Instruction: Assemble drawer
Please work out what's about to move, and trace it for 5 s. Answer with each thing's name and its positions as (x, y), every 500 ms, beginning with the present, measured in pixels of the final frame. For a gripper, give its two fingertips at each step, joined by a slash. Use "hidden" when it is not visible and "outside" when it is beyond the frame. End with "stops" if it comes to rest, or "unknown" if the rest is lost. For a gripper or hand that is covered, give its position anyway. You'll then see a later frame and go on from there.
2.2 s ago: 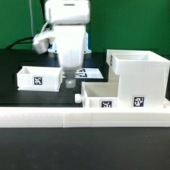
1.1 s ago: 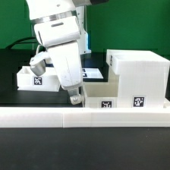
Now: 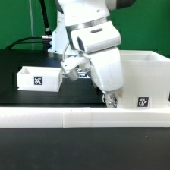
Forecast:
gripper: (109, 105)/(100, 95) (102, 106)/(96, 96) (65, 99)/(65, 89) (53, 75)/(58, 70) (52, 73)/(58, 68) (38, 71)/(56, 67) (34, 70)/(58, 67) (34, 68)/(61, 65) (37, 69)/(63, 67) (38, 69)/(64, 67) (48, 76)/(73, 74)

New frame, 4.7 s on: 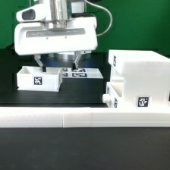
white drawer with knob: (40, 79) (40, 79) (40, 79) (44, 80) (53, 79) (65, 74) (66, 74) (67, 74) (72, 76) (76, 78) (81, 78)
gripper: (44, 71)/(70, 69) (48, 80)/(72, 79) (50, 83)/(67, 81) (59, 82)/(60, 82) (70, 81)/(72, 81) (81, 71)/(82, 71) (79, 71)/(80, 70) (71, 72)/(72, 71) (70, 72)/(70, 72) (73, 75)/(74, 75) (76, 76)/(76, 75)

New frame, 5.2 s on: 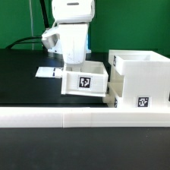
white drawer with knob: (84, 78) (87, 78) (90, 78) (93, 79) (97, 79) (98, 79) (100, 79) stops
gripper: (76, 75)/(76, 75) (76, 76)/(76, 75) (79, 76)/(79, 76) (83, 77)/(83, 76) (86, 78)/(86, 77) (88, 78)/(88, 77) (90, 78)/(90, 77) stops

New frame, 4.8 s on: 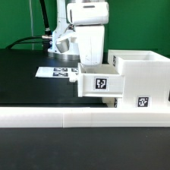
white drawer with knob: (100, 80) (100, 80) (99, 80) (99, 80) (99, 80) (99, 81) (98, 80) (99, 81) (99, 81) (101, 81) (105, 81)
gripper: (90, 79)/(90, 78) (90, 79)/(90, 78) (89, 78)/(89, 78) (89, 79)/(89, 78) (88, 79)/(88, 78) (88, 79)/(88, 78) (87, 79)/(86, 78) (87, 79)/(87, 78) (86, 79)/(86, 78) (87, 80)/(87, 79) (92, 79)/(92, 79)

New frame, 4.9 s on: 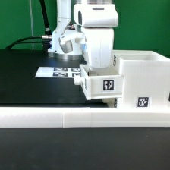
white drawer with knob: (105, 81) (105, 80) (105, 80) (105, 80) (105, 80) (105, 80) (105, 80) (107, 80) (116, 80) (119, 80) (122, 80)
gripper: (92, 80)/(92, 79) (93, 80)/(92, 78) (96, 78)/(93, 71) (87, 57)/(84, 51) (72, 57)/(69, 52) (61, 81)/(59, 72) (73, 88)/(69, 79) (81, 87)/(76, 78) (93, 87)/(86, 78) (99, 87)/(93, 78) (99, 88)/(93, 79)

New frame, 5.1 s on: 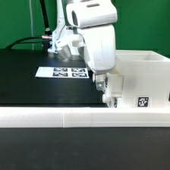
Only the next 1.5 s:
gripper: (100, 88)/(93, 79) (101, 87)/(94, 78) (101, 87)/(95, 78) (109, 87)/(102, 78)

